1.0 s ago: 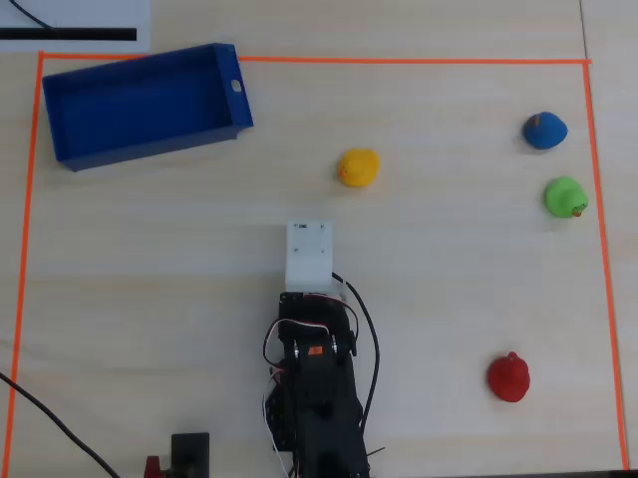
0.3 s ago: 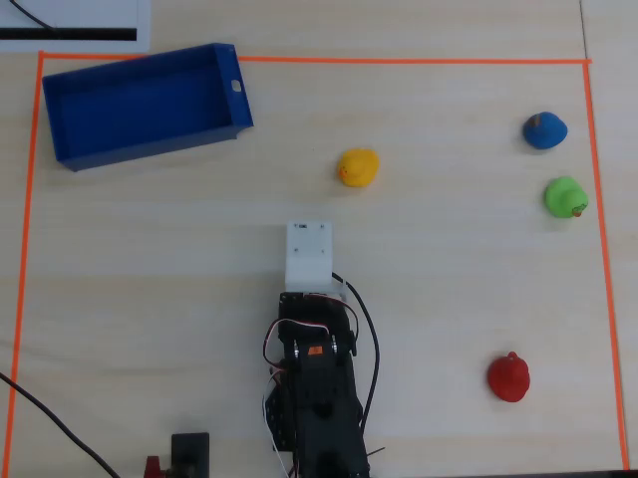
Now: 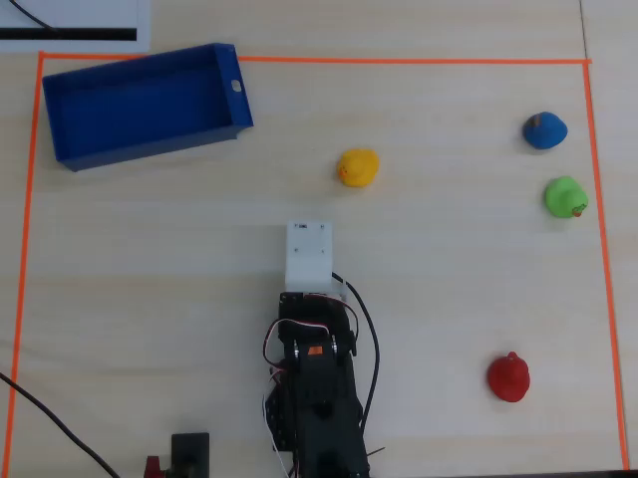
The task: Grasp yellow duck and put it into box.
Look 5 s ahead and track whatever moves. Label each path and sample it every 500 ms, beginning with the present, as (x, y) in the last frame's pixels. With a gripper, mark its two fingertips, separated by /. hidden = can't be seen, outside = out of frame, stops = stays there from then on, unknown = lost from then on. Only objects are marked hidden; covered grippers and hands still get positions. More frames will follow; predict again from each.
yellow rubber duck: (358, 167) (358, 167) (358, 167) (358, 167) (358, 167) (358, 167) hidden (360, 167) (336, 170) (255, 162) (159, 127)
gripper: (308, 298)/(308, 298) (308, 298)/(308, 298) (308, 298)/(308, 298) (306, 298)/(304, 298) (313, 243)/(313, 243) (340, 138)/(329, 133) (363, 150)/(339, 136) (368, 167)/(353, 158) (373, 157)/(369, 154) (253, 219)/(247, 218) (150, 150)/(143, 149)

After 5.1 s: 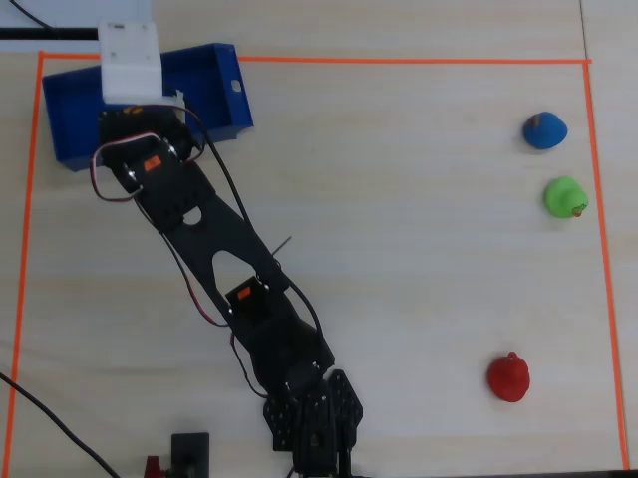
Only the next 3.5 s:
yellow rubber duck: (140, 119) (153, 52) (172, 105) stops
gripper: (137, 123)/(131, 122) (155, 41)/(150, 41) (182, 97)/(177, 96) (188, 73)/(158, 67) (251, 85)/(251, 85) (299, 278)/(299, 278) (302, 296)/(302, 296) (302, 297)/(302, 297)

